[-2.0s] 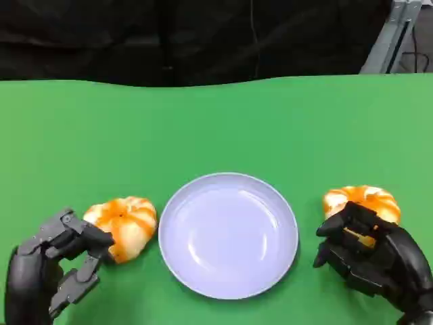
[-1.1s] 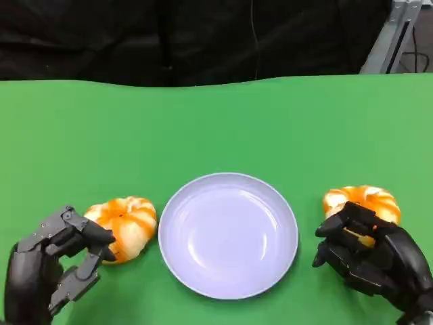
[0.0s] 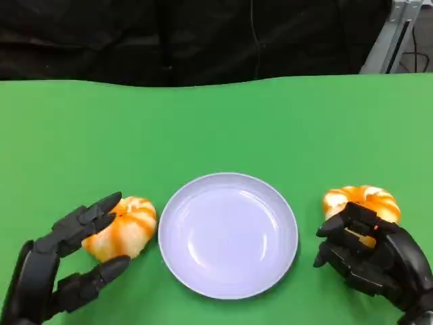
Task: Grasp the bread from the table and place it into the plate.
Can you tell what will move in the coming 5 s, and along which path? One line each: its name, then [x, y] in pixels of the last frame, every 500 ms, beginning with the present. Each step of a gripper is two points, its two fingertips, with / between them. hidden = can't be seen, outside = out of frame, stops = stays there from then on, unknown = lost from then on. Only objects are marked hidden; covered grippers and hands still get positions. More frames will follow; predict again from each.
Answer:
orange-striped bread roll: [120, 230] [120, 230] [120, 230] [120, 230] [120, 229] [119, 227] [118, 226] [117, 225] [112, 221] [111, 211] [117, 195]
left gripper: [129, 259]/[120, 194] [132, 264]/[127, 198] [137, 259]/[132, 200] [139, 257]/[136, 201] [136, 269]/[134, 210] [135, 270]/[133, 206] [131, 269]/[132, 203] [117, 258]/[131, 204] [114, 252]/[126, 207] [115, 242]/[125, 204] [121, 229]/[131, 191]

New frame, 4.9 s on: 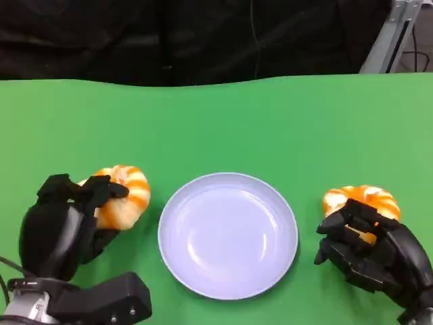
orange-striped bread roll: [114, 197] [131, 187] [170, 188] [201, 197] [225, 205] [223, 216] [222, 228] [222, 228] [220, 227] [219, 225] [219, 224]
left gripper: [118, 230]/[128, 192] [133, 223]/[145, 184] [168, 226]/[183, 188] [195, 232]/[214, 194] [215, 237]/[237, 200] [214, 246]/[237, 207] [216, 253]/[238, 212] [221, 246]/[237, 200] [223, 240]/[234, 185] [219, 236]/[226, 168] [213, 233]/[216, 152]

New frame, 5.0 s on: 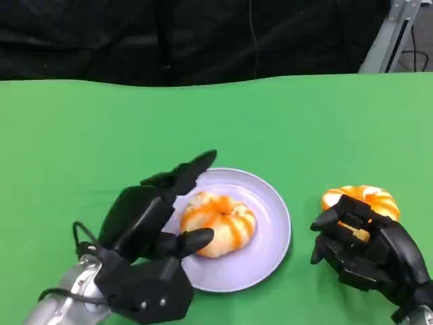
left gripper: [213, 233]/[216, 152] [196, 229]/[191, 138] [175, 225]/[159, 127] [167, 222]/[147, 126] [164, 224]/[144, 131] [148, 241]/[127, 158] [136, 243]/[116, 173] [128, 242]/[127, 202] [111, 242]/[121, 230] [103, 243]/[110, 235] [102, 244]/[108, 236]
right gripper: [312, 263]/[311, 227] [312, 263]/[312, 228] [312, 263]/[313, 229] [311, 264]/[312, 230] [312, 265]/[312, 231] [314, 266]/[314, 232] [315, 266]/[316, 232] stops

